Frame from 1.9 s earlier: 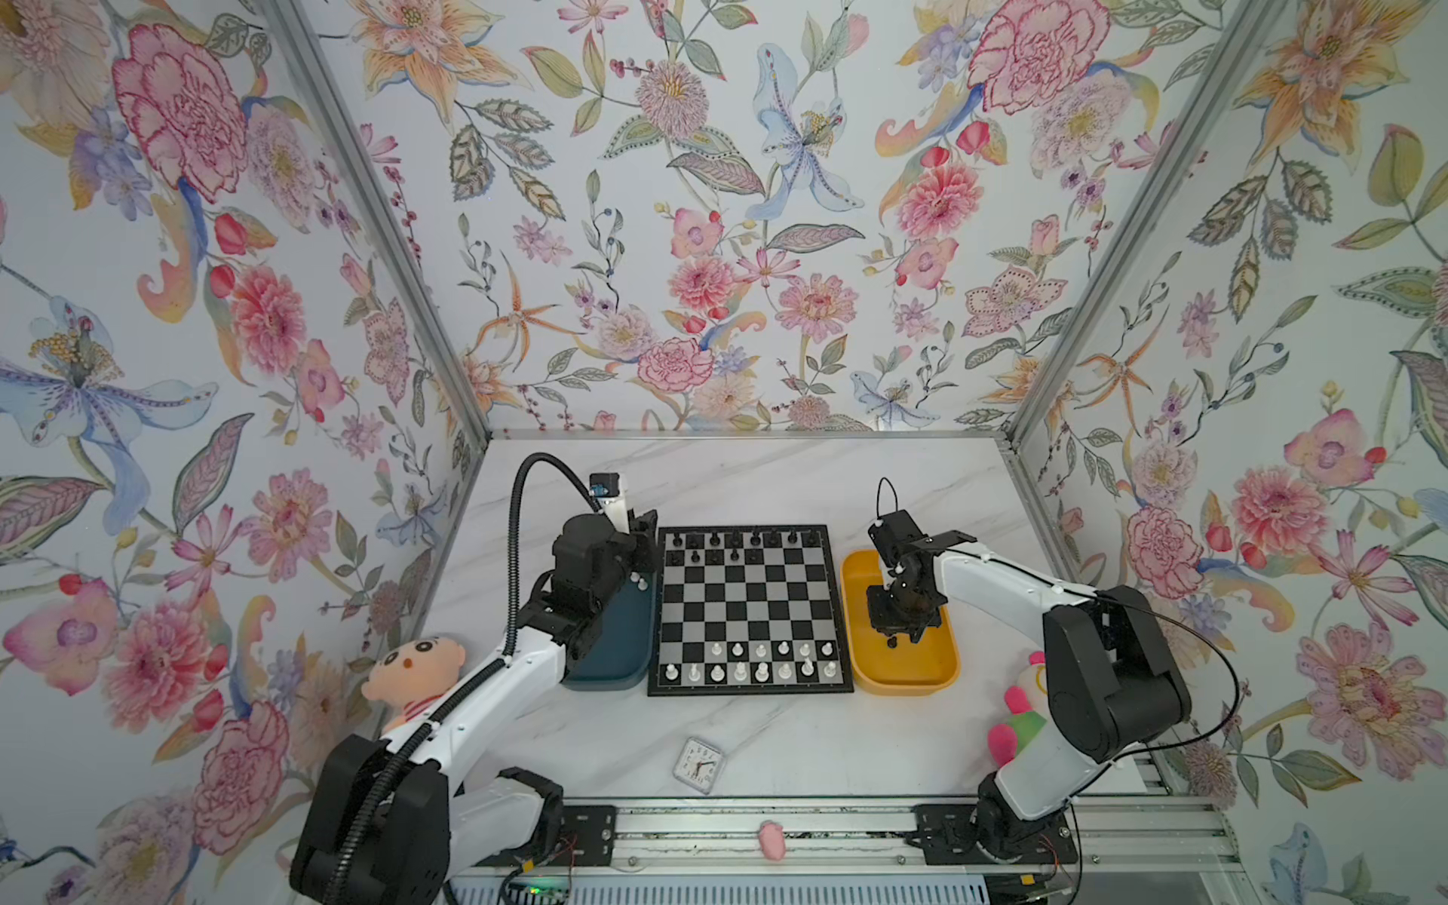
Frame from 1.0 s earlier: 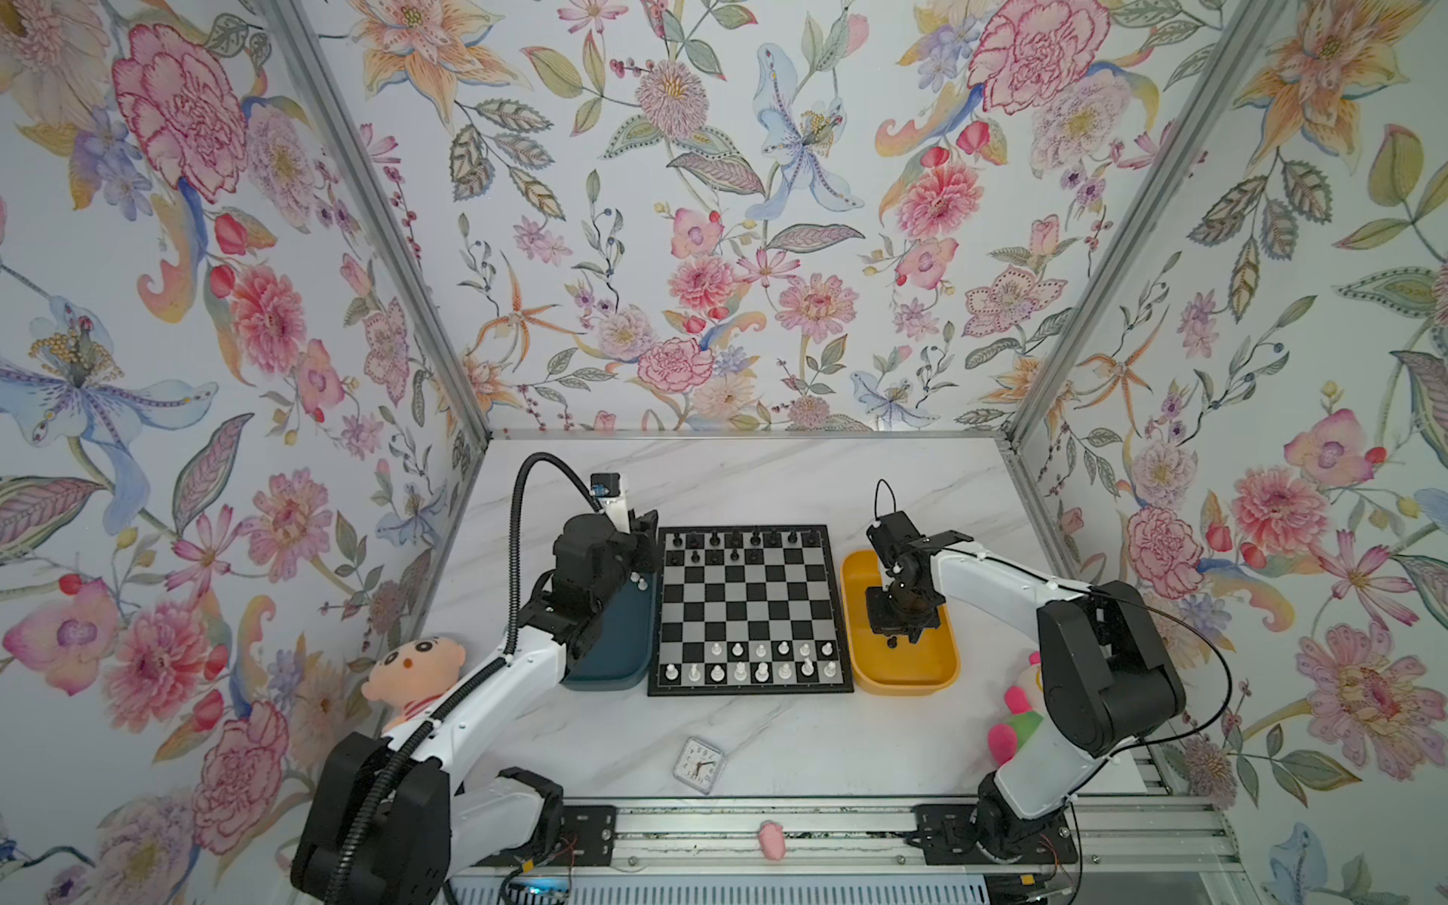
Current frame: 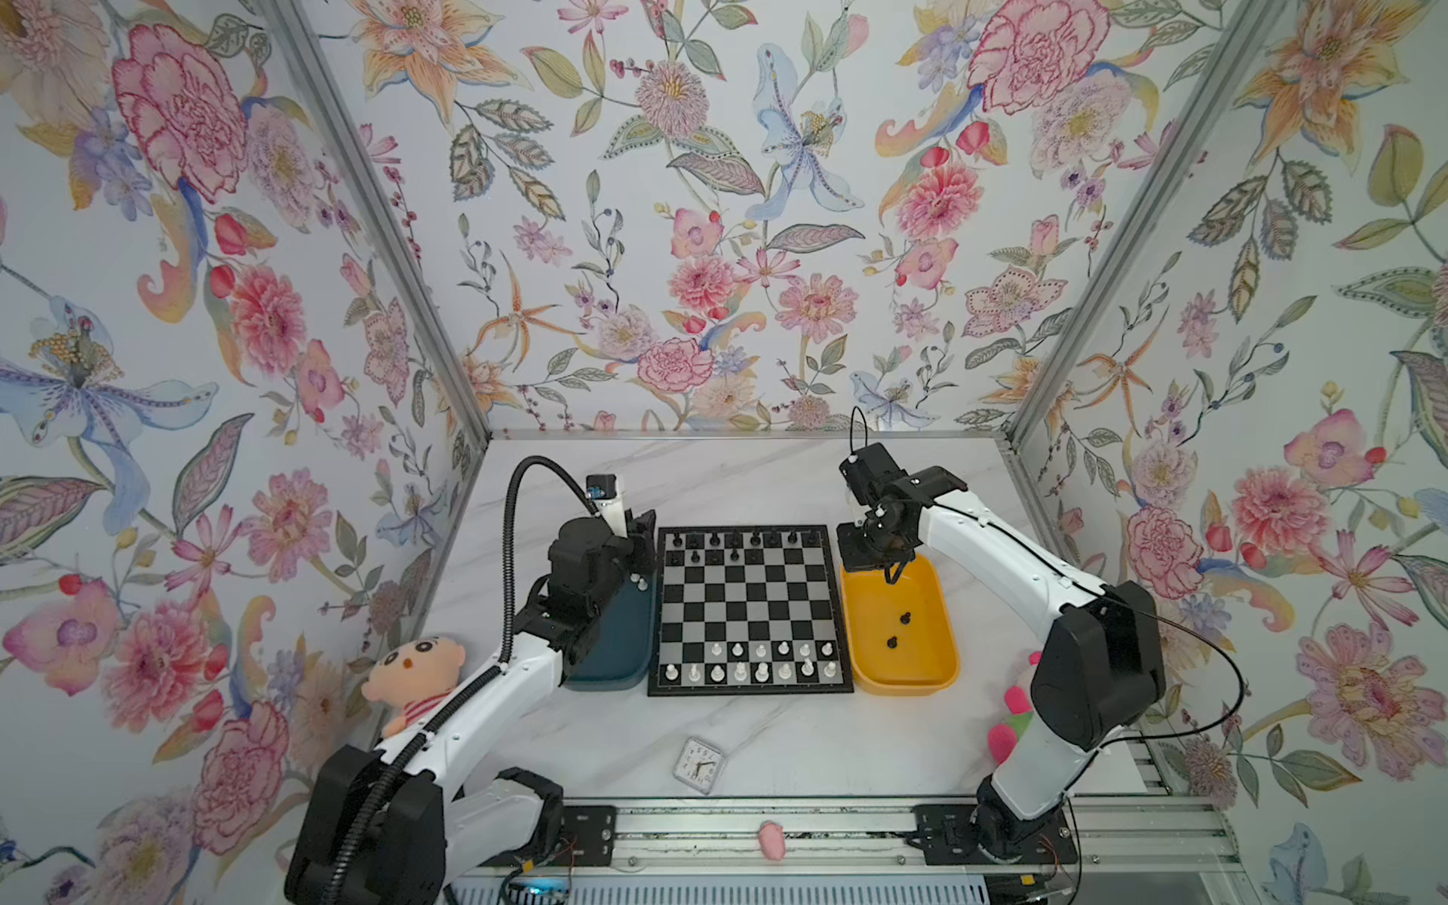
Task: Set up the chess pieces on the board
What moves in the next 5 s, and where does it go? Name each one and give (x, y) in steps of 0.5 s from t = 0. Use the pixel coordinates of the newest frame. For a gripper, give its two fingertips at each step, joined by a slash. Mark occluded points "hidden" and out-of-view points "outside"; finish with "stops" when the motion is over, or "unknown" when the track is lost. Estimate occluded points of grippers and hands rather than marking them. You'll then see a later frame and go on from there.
right gripper: (853, 566)/(862, 566) (799, 554)/(808, 554) (776, 552)/(785, 552) (770, 550)/(779, 550) (768, 551)/(777, 551) (767, 552)/(776, 552) (765, 552)/(778, 552) (765, 540)/(780, 540) (779, 536)/(795, 536) (823, 551)/(838, 551) (857, 559)/(873, 559)

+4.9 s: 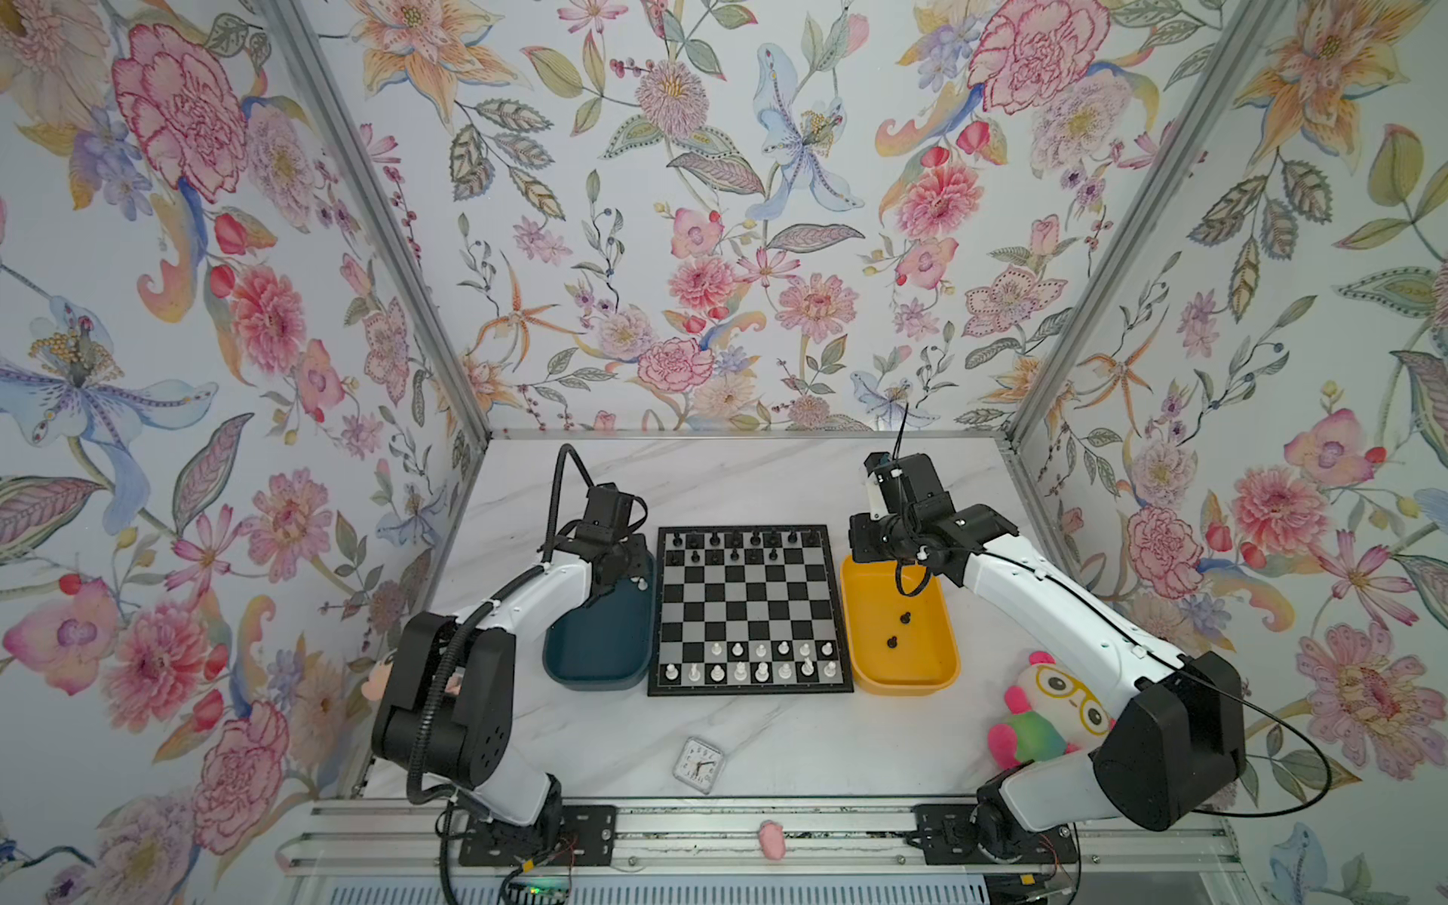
left gripper: (625, 570)/(642, 570) (625, 581)/(642, 581) (625, 581)/(642, 581) (626, 580)/(642, 580) (627, 579)/(642, 579) (629, 579)/(641, 579) (629, 579)/(638, 579) (629, 573)/(638, 573) (637, 566)/(646, 566) (665, 572)/(674, 572) (679, 609)/(688, 609)

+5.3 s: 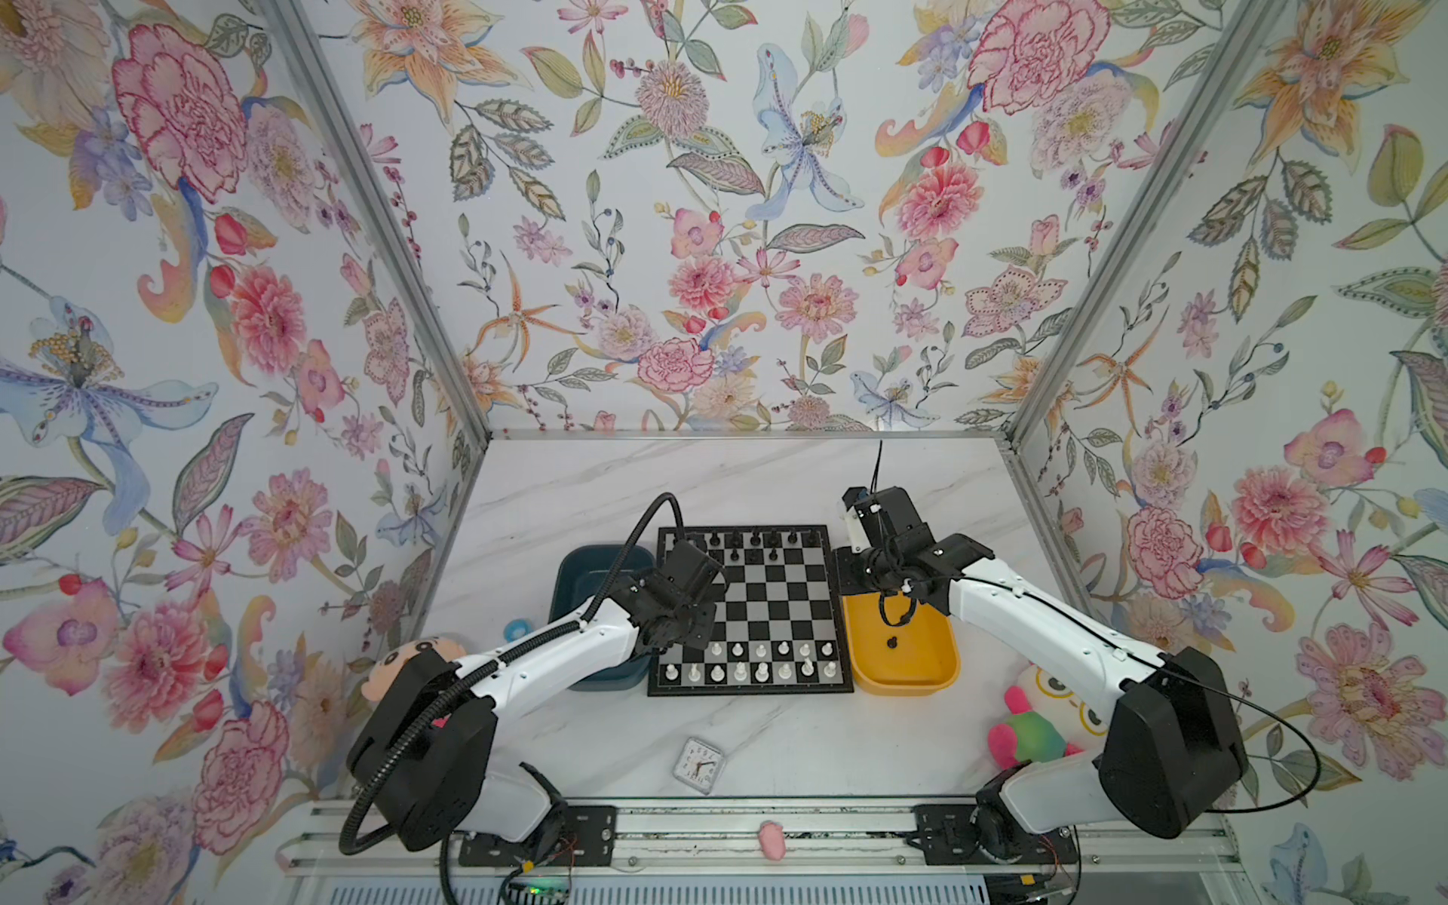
left gripper: (688, 631)/(697, 631) (690, 645)/(699, 645) (690, 649)/(699, 649) (690, 649)/(699, 649) (690, 646)/(700, 646) (690, 639)/(702, 639) (690, 631)/(705, 631) (679, 611)/(695, 611) (651, 573)/(667, 573) stops
right gripper: (839, 591)/(855, 591) (837, 595)/(853, 595) (835, 597)/(851, 597) (835, 597)/(851, 597) (837, 598)/(853, 598) (842, 599)/(858, 599) (848, 601)/(863, 601) (862, 612)/(878, 612) (892, 636)/(908, 636) stops

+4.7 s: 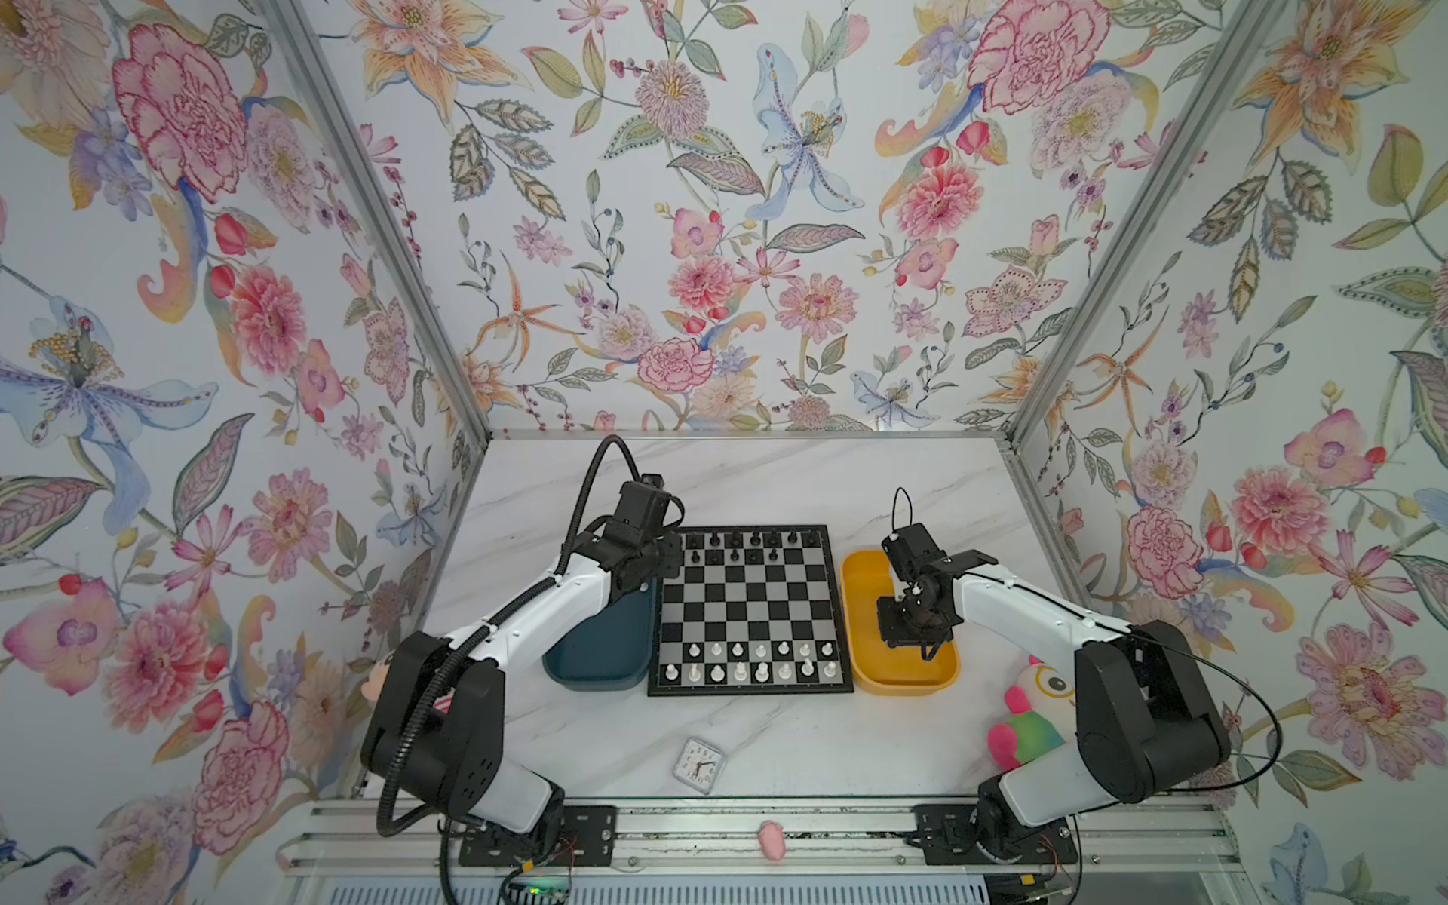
black pawn: (891, 640) (891, 640) (891, 640) (891, 640) hidden hidden hidden hidden hidden hidden (792, 554)
right gripper: (887, 640)/(903, 640) (886, 640)/(900, 640) (885, 640)/(898, 640) (884, 635)/(893, 635) (871, 611)/(881, 611) (858, 587)/(868, 587) (839, 568)/(848, 568) (811, 558)/(820, 558) (793, 552)/(802, 552) stops

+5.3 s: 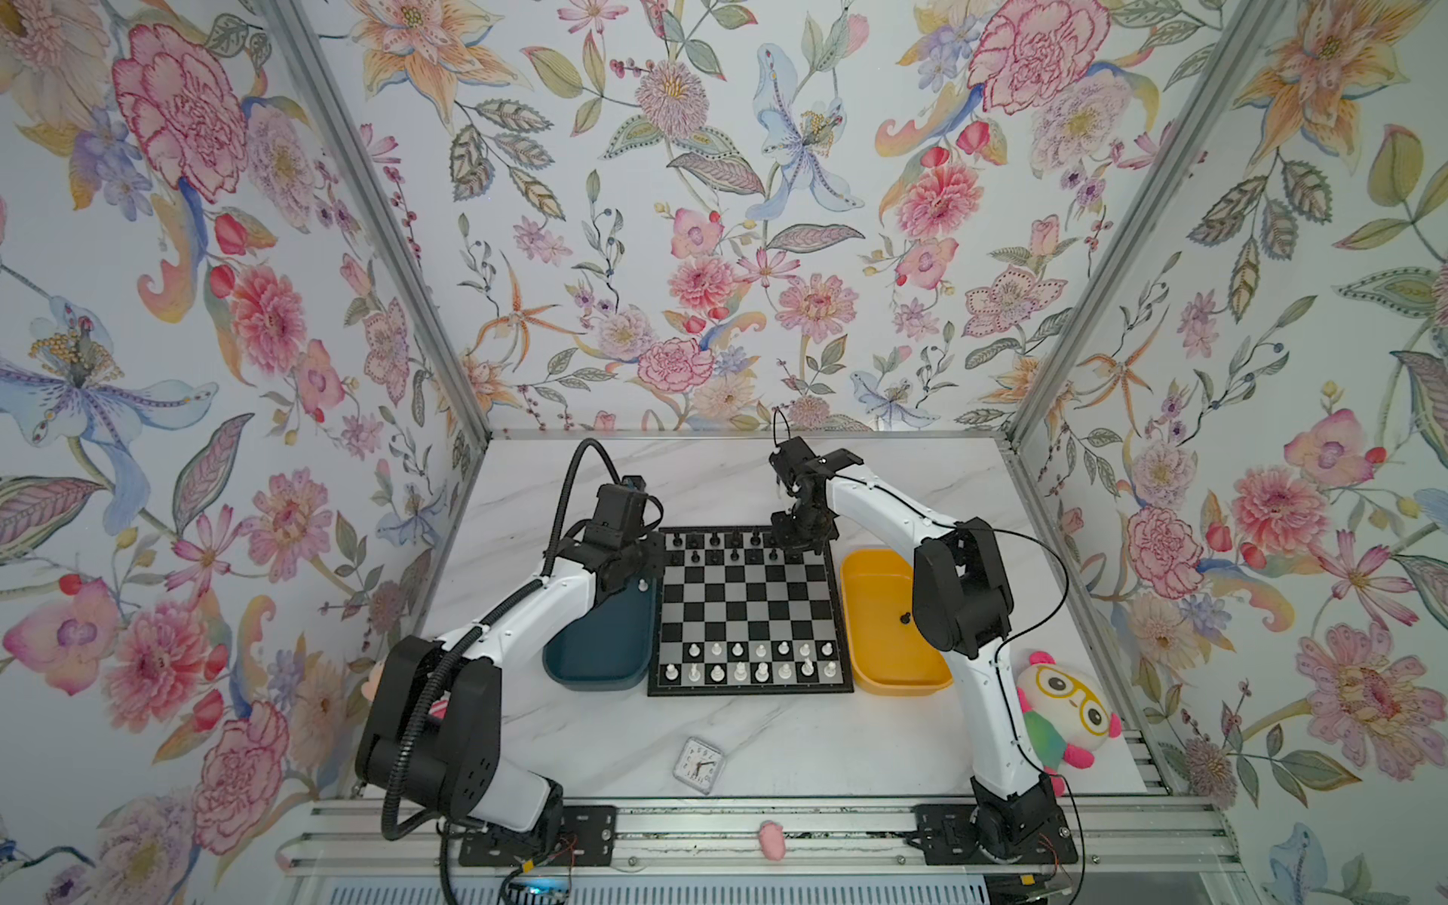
right gripper: (787, 552)/(796, 552) (784, 550)/(799, 550) (786, 544)/(802, 544) (804, 539)/(820, 539) (833, 559)/(848, 559) (844, 561)/(860, 561) stops

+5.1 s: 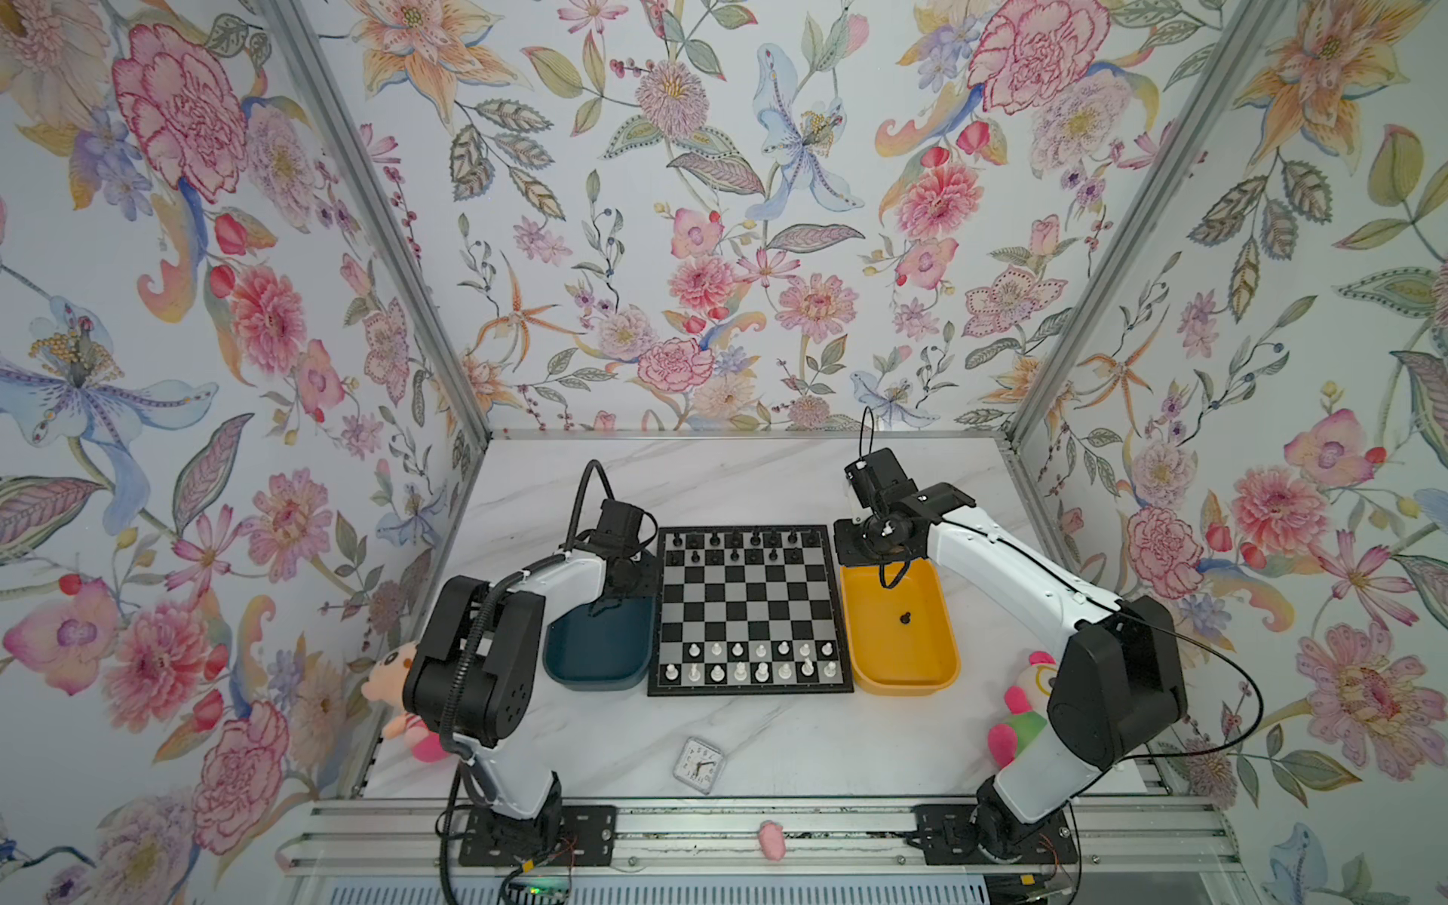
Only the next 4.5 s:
left gripper: (638, 588)/(647, 588) (636, 584)/(645, 584) (649, 592)/(658, 592) (663, 600)/(672, 600) (667, 629)/(676, 629) (667, 642)/(677, 642) stops
right gripper: (844, 561)/(860, 561) (844, 563)/(860, 563) (844, 571)/(860, 571) (844, 578)/(860, 578) (840, 590)/(856, 590) stops

